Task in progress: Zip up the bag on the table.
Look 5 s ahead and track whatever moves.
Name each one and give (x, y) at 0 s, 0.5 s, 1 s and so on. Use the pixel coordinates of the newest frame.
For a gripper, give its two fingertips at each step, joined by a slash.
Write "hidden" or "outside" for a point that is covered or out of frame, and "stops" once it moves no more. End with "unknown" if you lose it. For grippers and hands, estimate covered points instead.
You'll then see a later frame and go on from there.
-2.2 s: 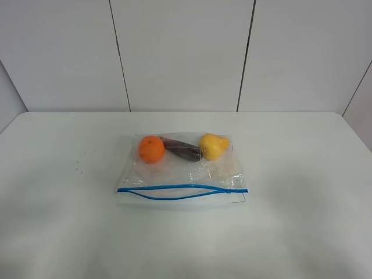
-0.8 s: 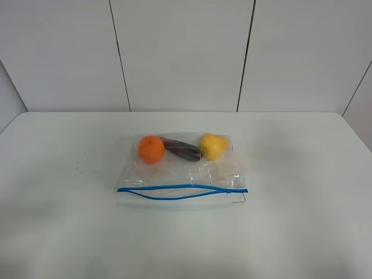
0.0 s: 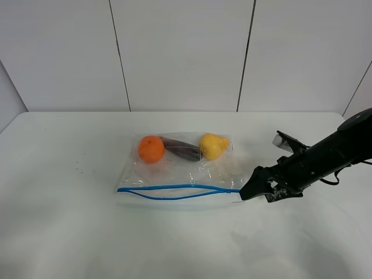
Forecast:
clear zip bag with blue zipper: (183, 167) (183, 167) (183, 167) (182, 165) (180, 164) (179, 163) (177, 163) (176, 151) (176, 144) stops
right gripper: (241, 196)/(267, 199) (231, 182)/(255, 189) (223, 175)/(242, 184) (218, 175)/(233, 183) (217, 177)/(228, 183) (218, 179)/(225, 183) (220, 181)/(223, 183) (221, 161)/(224, 164) (221, 152)/(224, 155) stops

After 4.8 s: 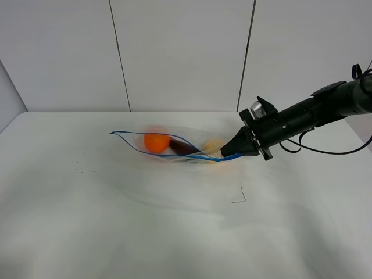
left gripper: outside outside outside (155, 76)/(172, 85) (201, 117)/(212, 125) (211, 124)/(216, 134) (215, 127)/(216, 137) (212, 126)/(213, 134) (209, 126)/(211, 131) stops

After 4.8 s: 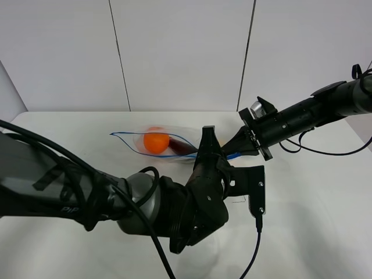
left gripper: (208, 127)/(210, 129) (209, 127)/(211, 129) (210, 127)/(211, 129) (207, 127)/(209, 129) (205, 127)/(206, 129) (185, 117)/(187, 119) (159, 115)/(161, 117) (132, 115)/(134, 117) (119, 111)/(121, 113) (114, 110)/(116, 112) (108, 108)/(110, 111)

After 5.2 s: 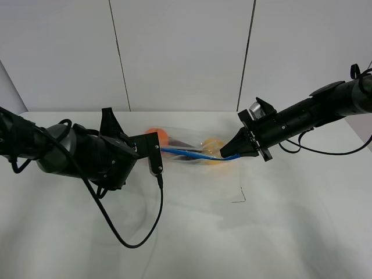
left gripper: (106, 108)/(109, 110) (104, 109)/(111, 114) (102, 109)/(112, 118) (99, 109)/(112, 120) (89, 110)/(102, 116) (96, 114)/(110, 116) (110, 118)/(125, 119) outside outside outside outside

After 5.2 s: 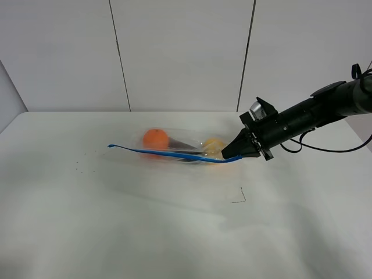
clear zip bag with blue zipper: (178, 147) (178, 147) (178, 147) (178, 147) (178, 147) (178, 147) (178, 148) (179, 154) (180, 154) (180, 170) (180, 172)
right gripper: (223, 155)/(226, 158) (223, 155)/(226, 158) (223, 155)/(226, 158) (223, 155)/(226, 158) (223, 155)/(226, 158) (223, 155)/(226, 158) (222, 154)/(226, 158) (215, 145)/(232, 164) (217, 144)/(237, 162) (276, 151)/(309, 147) (297, 119)/(338, 110)

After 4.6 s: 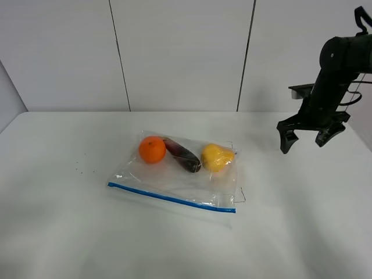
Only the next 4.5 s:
right gripper: (285, 152)/(320, 145) (298, 115)/(340, 105) (319, 98)/(360, 90) (341, 108)/(371, 105) outside outside outside outside outside outside

